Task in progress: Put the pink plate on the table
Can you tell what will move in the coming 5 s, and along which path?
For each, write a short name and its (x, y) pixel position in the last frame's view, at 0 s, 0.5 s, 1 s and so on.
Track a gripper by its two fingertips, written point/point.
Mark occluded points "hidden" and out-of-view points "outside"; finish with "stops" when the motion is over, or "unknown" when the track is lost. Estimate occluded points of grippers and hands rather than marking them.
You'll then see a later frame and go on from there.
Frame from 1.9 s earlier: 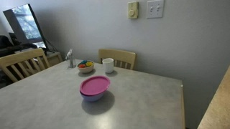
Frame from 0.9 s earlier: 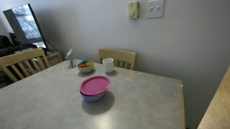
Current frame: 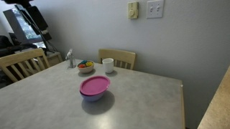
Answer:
gripper: (50, 38)/(41, 34) (57, 45)/(48, 39) (70, 51)/(59, 46) (89, 63)/(74, 62) (102, 73)/(85, 71) (105, 75)/(89, 72) (113, 76)/(98, 75) (117, 80)/(102, 78) (118, 84)/(104, 82) (116, 85)/(103, 83) (115, 88)/(103, 85)

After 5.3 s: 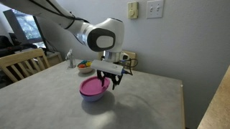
pink plate: (95, 86) (95, 86) (93, 86) (93, 82) (89, 77) (79, 73) (72, 72) (68, 75) (65, 77) (66, 81) (67, 85)
gripper: (113, 89)/(103, 86) (109, 89)/(106, 88) (107, 87)/(106, 87) (108, 82)/(106, 82) (104, 75)/(103, 75) (94, 70)/(92, 70) (84, 67)/(82, 67) (77, 69)/(75, 69) (76, 72)/(75, 72) (81, 73)/(79, 74) (79, 80)/(78, 81)

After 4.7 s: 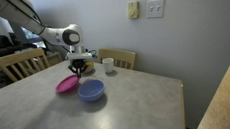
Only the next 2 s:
pink plate: (68, 83) (66, 87) stops
gripper: (80, 78)/(78, 78) (80, 80)/(76, 81) (85, 76)/(75, 78) (84, 65)/(71, 68) (77, 58)/(64, 62)

